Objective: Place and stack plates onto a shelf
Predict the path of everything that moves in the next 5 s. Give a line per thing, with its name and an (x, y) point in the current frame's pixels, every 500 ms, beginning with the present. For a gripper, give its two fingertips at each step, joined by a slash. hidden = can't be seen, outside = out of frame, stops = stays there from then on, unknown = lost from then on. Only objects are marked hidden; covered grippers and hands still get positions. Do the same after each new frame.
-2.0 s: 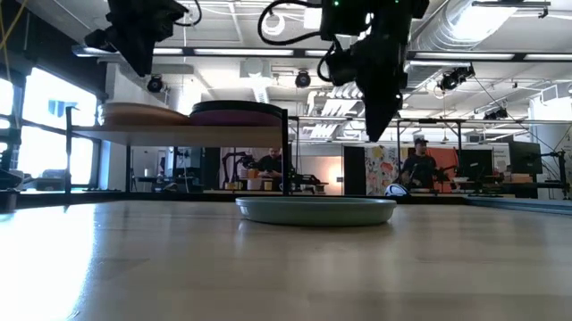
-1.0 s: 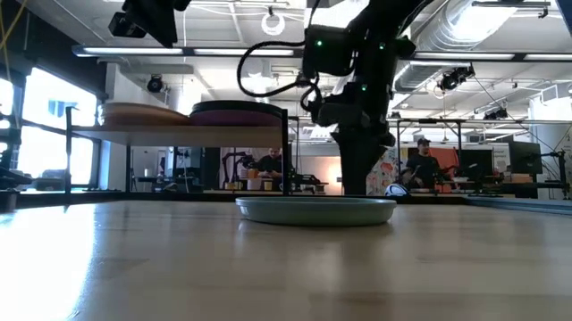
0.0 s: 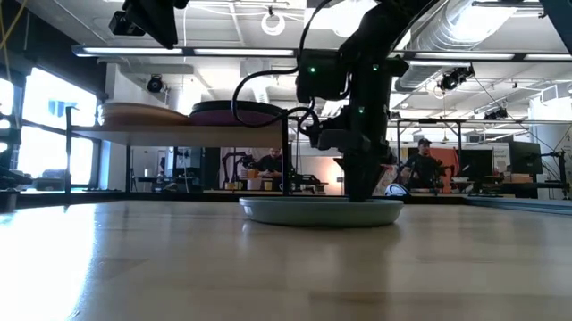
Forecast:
pale green plate: (321, 211) (323, 195) (316, 171) (298, 138) (280, 104) (273, 92) (269, 84) (260, 81) (246, 84) (227, 85) (192, 76)
robot's left gripper: (172, 50)/(174, 47) (173, 52)/(176, 49) (174, 53)/(177, 51) (175, 55)/(178, 51) (196, 47)/(207, 37) (203, 58)/(214, 50) (209, 77)/(220, 71) (213, 80)/(219, 77) (218, 78)/(218, 78) (182, 81)/(182, 81) (142, 65)/(143, 65)
robot's right gripper: (357, 213)/(358, 213) (359, 190)/(359, 190) (322, 131)/(322, 131) (299, 76)/(299, 76) (304, 84)/(304, 84) (297, 75)/(297, 75) (297, 73)/(297, 73) (297, 73)/(297, 73) (293, 71)/(294, 72) (286, 67)/(291, 72) (293, 73)/(297, 77)

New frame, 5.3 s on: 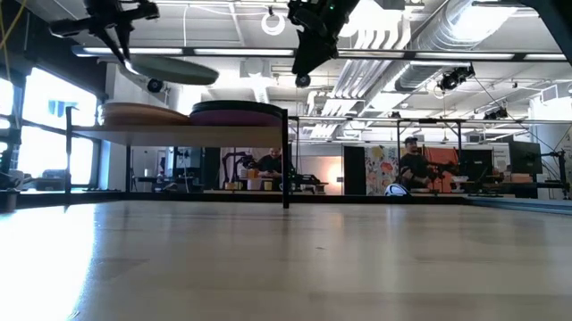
pale green plate: (172, 70) (157, 86) (145, 99) (145, 101) (146, 103) (146, 106) (146, 109) stops
robot's left gripper: (130, 66)/(130, 66) (96, 76)/(96, 76) (105, 90)/(106, 90) (107, 93)/(109, 93) (104, 93)/(114, 93) (107, 91)/(120, 91) (112, 84)/(124, 84) (104, 83)/(117, 84) (129, 98)/(140, 98) (134, 102)/(146, 103) (139, 119)/(151, 120)

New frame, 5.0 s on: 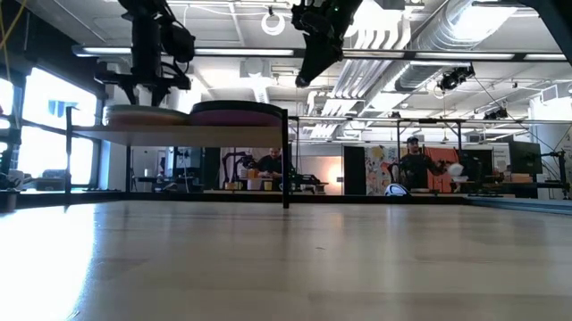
robot's left gripper: (139, 119)/(151, 120) (142, 107)/(153, 107) (142, 70)/(151, 67) (140, 81)/(144, 73) (135, 64)/(132, 53) (141, 75)/(136, 65) (142, 86)/(134, 77) (142, 92)/(135, 83) stops
robot's right gripper: (302, 78)/(306, 82) (302, 79)/(306, 82) (304, 81)/(308, 88) (270, 91)/(276, 101) (238, 59)/(245, 73) (218, 29)/(225, 46) (217, 26)/(223, 43) (230, 29)/(235, 43) (302, 26)/(301, 39) (386, 39)/(380, 54) (433, 52)/(423, 68)

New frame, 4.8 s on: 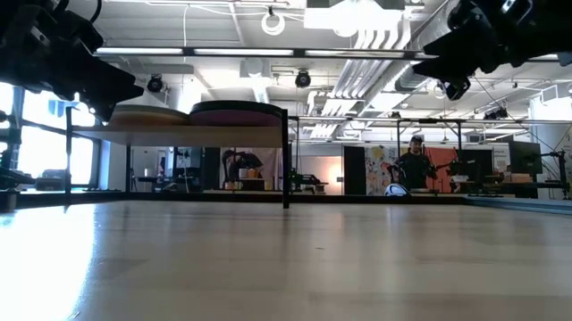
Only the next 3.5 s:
robot's right gripper: (420, 52)/(412, 68) (445, 57)/(434, 73) (444, 97)/(436, 110) (445, 109)/(438, 121) stops

